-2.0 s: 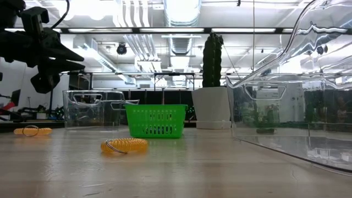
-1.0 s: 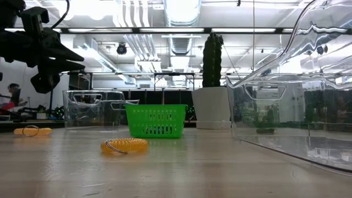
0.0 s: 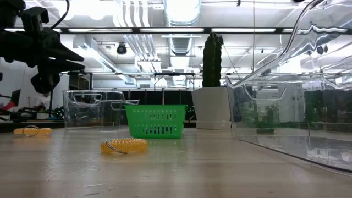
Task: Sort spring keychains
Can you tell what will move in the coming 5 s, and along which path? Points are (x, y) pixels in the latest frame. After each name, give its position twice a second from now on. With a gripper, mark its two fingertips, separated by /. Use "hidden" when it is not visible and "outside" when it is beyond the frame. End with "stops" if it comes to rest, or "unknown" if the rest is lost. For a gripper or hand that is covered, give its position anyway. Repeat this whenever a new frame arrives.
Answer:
purple spring keychain: hidden hidden (174, 42) (170, 90) (170, 102) (167, 130) stops
robot's left gripper: (82, 71)/(82, 66) (82, 72)/(82, 66) (82, 71)/(82, 66) (82, 71)/(82, 66) (82, 71)/(82, 66) (82, 71)/(82, 66) (82, 71)/(82, 66) (82, 72)/(82, 66) (82, 72)/(82, 66) (82, 72)/(82, 66) (86, 59)/(86, 53)
robot's right gripper: outside (207, 6)/(207, 7) (168, 49)/(168, 49) (168, 94)/(168, 94) (168, 97)/(168, 97) (168, 98)/(169, 99) (174, 60)/(175, 62) (214, 25)/(213, 28) outside/(251, 2) outside/(272, 3) (280, 0)/(277, 5)

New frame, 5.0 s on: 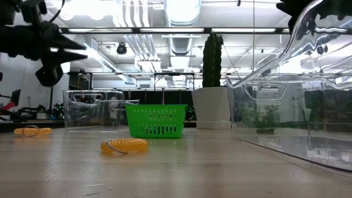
robot's left gripper: (86, 59)/(86, 53) (88, 34)/(86, 27) (88, 52)/(87, 47) (100, 55)/(100, 50) (100, 56)/(101, 50) (97, 54)/(98, 48) (94, 56)/(95, 50) (87, 70)/(89, 64) (85, 72)/(87, 67) (88, 71)/(90, 66) (95, 67)/(97, 62)

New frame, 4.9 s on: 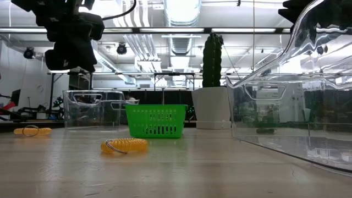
robot's left gripper: (95, 67)/(97, 62) (96, 69)/(100, 58) (74, 65)/(82, 44) (1, 77)/(16, 59) outside outside outside outside outside outside outside

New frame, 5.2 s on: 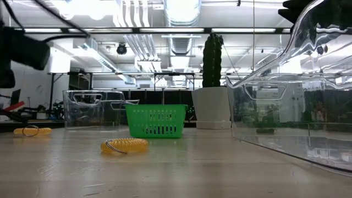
black spring keychain: hidden hidden hidden hidden (109, 23) (111, 60) (110, 82) (108, 104) (107, 121) (106, 122) (105, 124)
robot's left gripper: outside outside outside outside (108, 31)/(108, 31) (108, 57)/(108, 57) (109, 86)/(109, 86) (112, 108)/(113, 108) (108, 114)/(108, 114) (108, 114)/(108, 114) (106, 110)/(111, 111)

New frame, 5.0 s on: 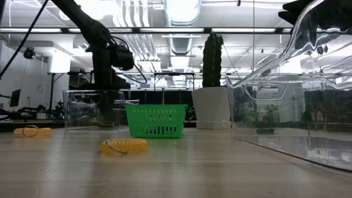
robot's left gripper: (106, 110)/(111, 111) (134, 73)/(138, 71) (166, 80)/(171, 78) (162, 102)/(167, 101) (157, 113)/(161, 114) (152, 119)/(155, 120) (152, 123)/(156, 124) stops

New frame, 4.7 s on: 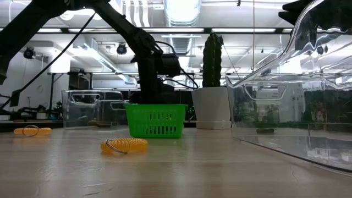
black spring keychain: hidden hidden hidden hidden hidden hidden hidden hidden (167, 9) hidden (113, 73)
robot's left gripper: (153, 123)/(157, 124) (155, 122)/(159, 123) (156, 123)/(159, 123) (158, 124)/(161, 125) (155, 128)/(158, 130) (155, 130)/(156, 131) (160, 125)/(160, 125) (168, 96)/(168, 96) (167, 14)/(167, 13) outside (117, 67)/(117, 67)

